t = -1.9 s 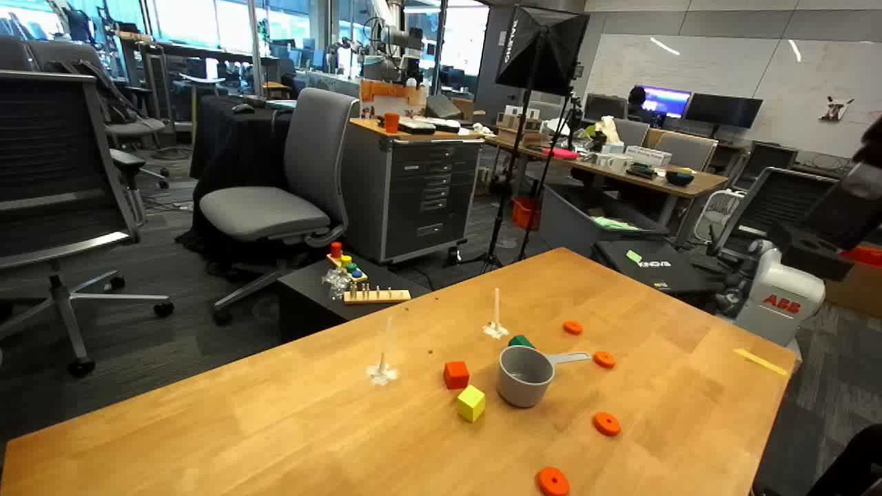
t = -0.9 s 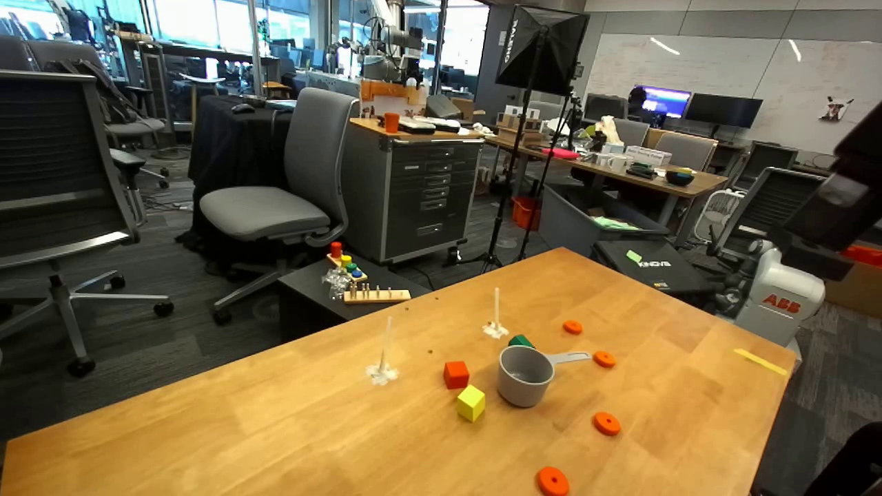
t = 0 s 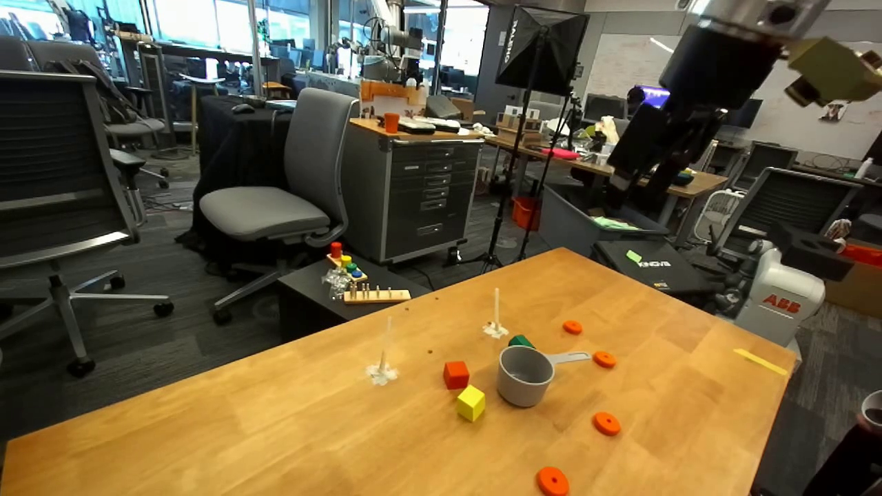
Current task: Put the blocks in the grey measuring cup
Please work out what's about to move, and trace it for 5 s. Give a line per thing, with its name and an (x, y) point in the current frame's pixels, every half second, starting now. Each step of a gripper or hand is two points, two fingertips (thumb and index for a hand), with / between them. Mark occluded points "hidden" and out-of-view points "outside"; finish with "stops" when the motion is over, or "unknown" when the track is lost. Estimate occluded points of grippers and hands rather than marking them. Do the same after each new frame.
yellow cube block: (471, 404) (471, 404) (471, 404) (471, 404) (471, 404) (471, 404) (471, 404) (471, 404) (471, 404) (466, 395) (458, 383)
gripper: (650, 193)/(611, 205) (597, 254)/(558, 274) (552, 274)/(512, 295) (551, 284)/(514, 307) (527, 342)/(496, 379) (502, 350)/(473, 387) (495, 347)/(465, 381) (484, 375)/(452, 409) (481, 379)/(447, 411) (481, 387)/(455, 409) (475, 390)/(460, 402)

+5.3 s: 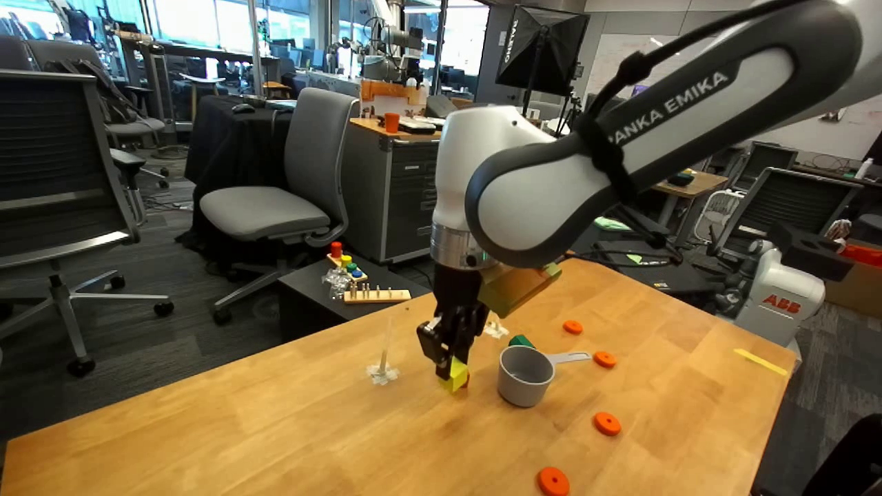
yellow cube block: (453, 375) (483, 326) (504, 309) (515, 342) (525, 375) stops
human hand: outside outside outside outside outside outside (870, 362)/(823, 362) outside (873, 409)/(858, 411) (851, 431)/(830, 426) (825, 458)/(808, 450)
gripper: (459, 364)/(444, 376) (464, 287)/(448, 298) (532, 297)/(516, 308) (564, 322)/(549, 333) (573, 310)/(542, 332) (560, 304)/(525, 330) (527, 300)/(509, 334) (525, 296)/(513, 330) (540, 289)/(542, 324) (521, 278)/(527, 311) (488, 298)/(488, 331)

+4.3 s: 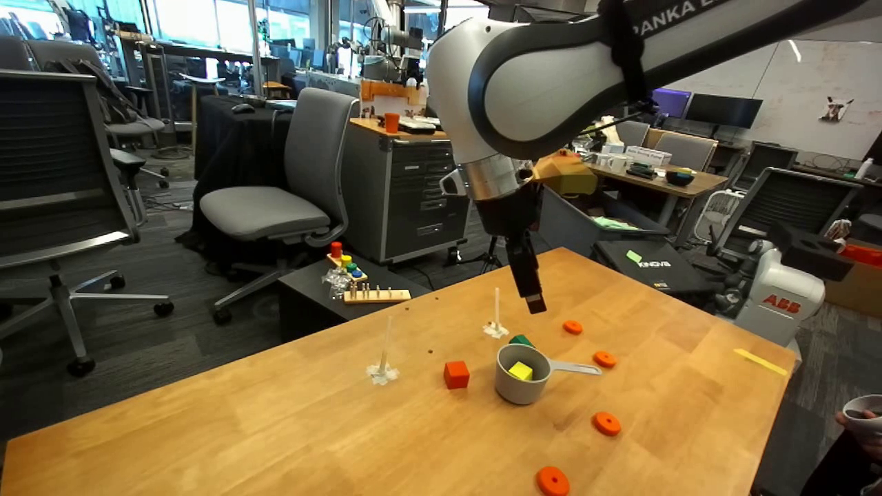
human hand: (860, 422)/(838, 417) (834, 449)/(816, 442) (819, 466)/(802, 456) outside (877, 327)/(861, 324) outside outside (873, 340)/(852, 333) (869, 352)/(842, 341) (873, 358)/(843, 351) (873, 355)/(846, 349)
gripper: (533, 276)/(539, 309) (498, 291)/(499, 324) (486, 317)/(487, 351) (486, 334)/(488, 370) (486, 333)/(488, 369) (484, 340)/(487, 377) (484, 342)/(487, 379) (486, 341)/(489, 378) (479, 335)/(481, 373) (454, 349)/(455, 388) (450, 370)/(450, 398)

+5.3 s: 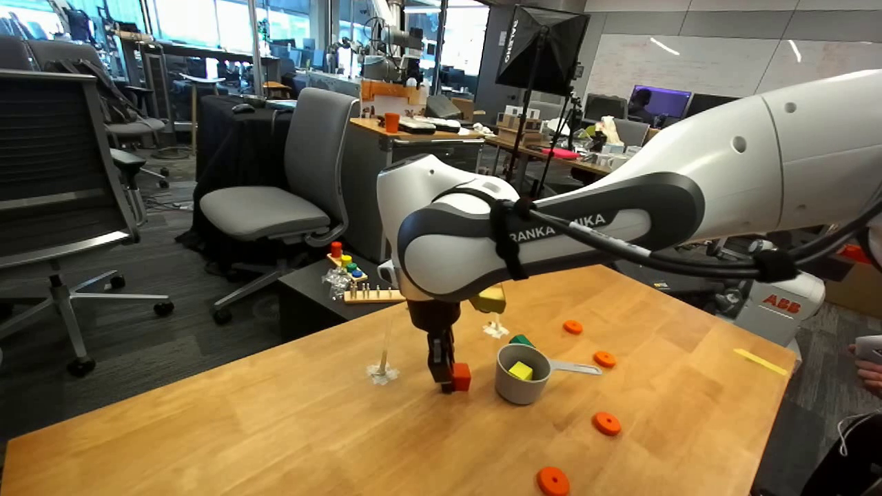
red cube block: (459, 378) (458, 371) (450, 339) (454, 330) (473, 337) (504, 344) (525, 360) (525, 380) stops
human hand: (874, 353)/(849, 349) (879, 331)/(865, 322) outside outside outside outside outside outside outside outside outside
gripper: (451, 372)/(451, 388) (452, 367)/(451, 383) (442, 334)/(440, 349) (449, 324)/(445, 338) (467, 335)/(462, 349) (498, 335)/(493, 349) (534, 352)/(529, 371) (569, 350)/(564, 387) (577, 322)/(570, 356) (556, 301)/(535, 320) (543, 300)/(516, 314)

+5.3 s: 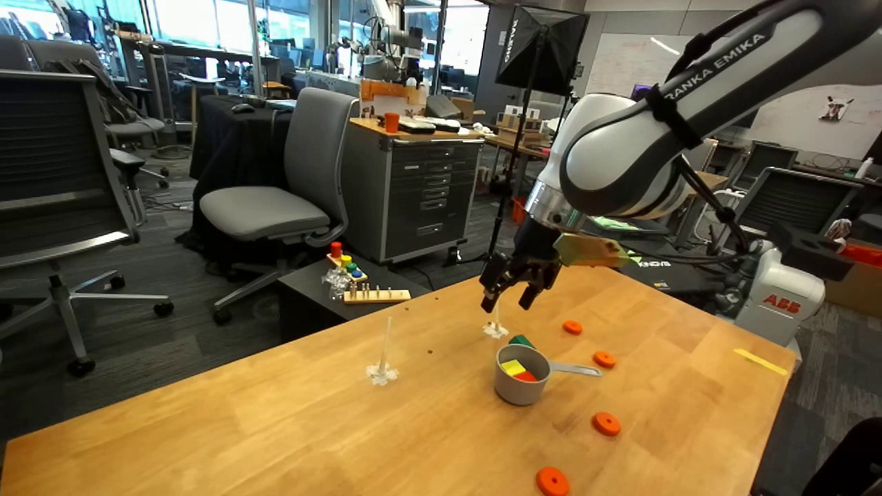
gripper: (522, 307)/(488, 311) (520, 316)/(480, 307) (533, 328)/(491, 312) (538, 348)/(493, 330) (556, 339)/(509, 324) (559, 331)/(512, 324) (568, 324)/(522, 324) (559, 322)/(515, 324) (537, 340)/(495, 343) (520, 341)/(495, 342) (515, 341)/(498, 342)

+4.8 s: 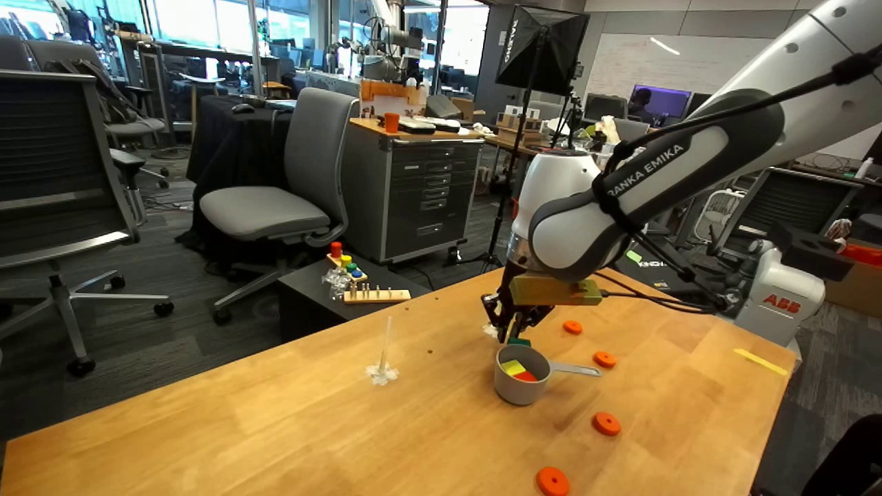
green block: (520, 349) (517, 350) (515, 350) (515, 349) (504, 332) (494, 315) (489, 306) (498, 315) (507, 324) (513, 336) (513, 351)
gripper: (513, 340)/(501, 341) (523, 347)/(490, 349) (525, 346)/(481, 346) (535, 354)/(490, 355) (528, 359)/(500, 359) (519, 350)/(498, 350) (490, 297)/(469, 295) (495, 306)/(473, 303) (513, 333)/(490, 330) (525, 340)/(502, 337) (546, 348)/(502, 340)

